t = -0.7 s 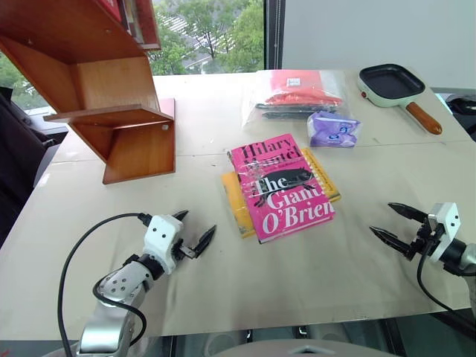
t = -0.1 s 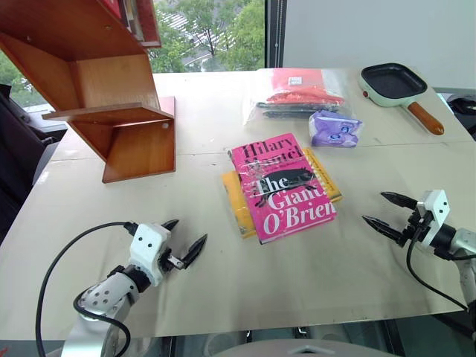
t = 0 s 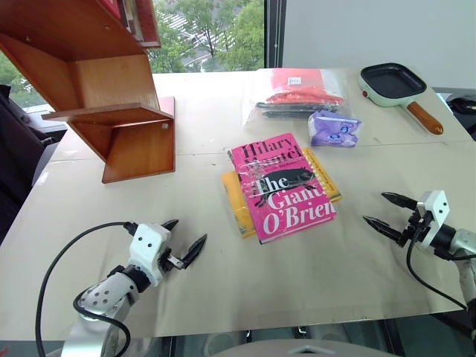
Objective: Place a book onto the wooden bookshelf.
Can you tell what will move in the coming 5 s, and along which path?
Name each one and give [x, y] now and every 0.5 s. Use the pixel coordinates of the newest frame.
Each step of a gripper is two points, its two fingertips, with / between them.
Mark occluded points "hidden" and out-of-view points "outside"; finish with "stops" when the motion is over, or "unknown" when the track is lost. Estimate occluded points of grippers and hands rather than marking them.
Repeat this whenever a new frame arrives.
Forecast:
pink hardcover book: [281, 187] [277, 188] [272, 188] [261, 191] [246, 194] [248, 193] [251, 193] [245, 109] [197, 66] [112, 86] [99, 93]
left gripper: [179, 219]/[207, 234] [174, 211]/[199, 233] [168, 202]/[190, 232] [163, 200]/[184, 234] [159, 210]/[181, 234] [205, 198]/[207, 207] [229, 195]/[223, 203] [214, 120]/[216, 133] [165, 71]/[171, 87] [85, 77]/[89, 94] [67, 80]/[70, 96]
right gripper: [381, 193]/[362, 216] [350, 184]/[338, 200] [318, 174]/[315, 184] [291, 169]/[292, 174] [288, 168]/[289, 172] [330, 169]/[326, 202] [343, 176]/[335, 216] [343, 140]/[336, 176] [338, 102]/[338, 135] [323, 97]/[329, 130] [321, 95]/[324, 128]

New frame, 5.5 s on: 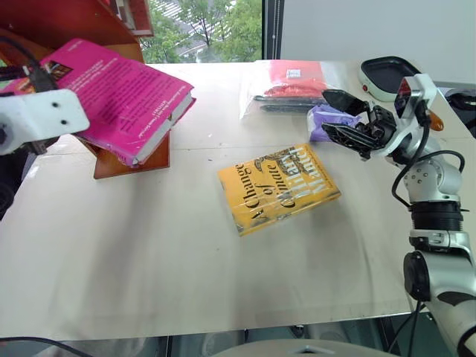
pink hardcover book: [101, 100] [122, 97] [128, 93] [118, 87] [103, 86] [101, 88] [102, 88] [104, 87] [104, 86] [91, 86] [96, 86]
left gripper: [63, 83]/[65, 97] [83, 81]/[85, 96] [90, 83]/[92, 98] [82, 79]/[85, 96] [62, 72]/[68, 98] [42, 62]/[54, 107] [110, 65]/[141, 93] [179, 69]/[229, 80] [182, 75]/[229, 94] [163, 76]/[185, 91] [175, 135]/[201, 149]
right gripper: [322, 92]/[321, 126] [324, 93]/[321, 126] [325, 94]/[321, 126] [325, 94]/[321, 126] [324, 94]/[320, 126] [323, 94]/[319, 126] [326, 93]/[322, 125] [334, 93]/[329, 125] [352, 97]/[345, 129] [348, 101]/[350, 133] [353, 136]/[349, 165]

